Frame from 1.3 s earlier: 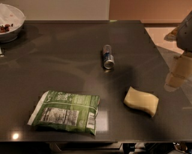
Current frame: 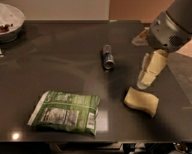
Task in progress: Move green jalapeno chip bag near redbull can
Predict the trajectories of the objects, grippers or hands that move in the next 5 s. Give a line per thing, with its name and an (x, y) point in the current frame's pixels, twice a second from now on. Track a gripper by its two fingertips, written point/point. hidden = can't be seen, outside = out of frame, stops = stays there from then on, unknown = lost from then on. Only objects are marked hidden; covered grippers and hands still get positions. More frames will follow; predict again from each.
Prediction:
green jalapeno chip bag: (66, 112) (66, 112) (66, 112) (66, 112) (66, 112) (66, 112) (65, 112) (69, 102) (78, 89) (90, 76) (102, 69)
robot gripper: (141, 87)/(133, 42) (123, 102)/(112, 54) (109, 118)/(98, 66) (98, 131)/(88, 77) (93, 138)/(84, 84) (89, 141)/(82, 92) (87, 131)/(85, 104) (90, 117)/(90, 100) (98, 100)/(97, 88) (109, 84)/(108, 73) (121, 74)/(118, 64)

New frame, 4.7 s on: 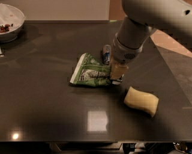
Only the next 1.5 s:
green jalapeno chip bag: (95, 72) (105, 67) (110, 66) (112, 66)
robot gripper: (113, 79)/(112, 69) (124, 71)/(121, 62) (129, 68)/(125, 58) (131, 66)/(126, 57)

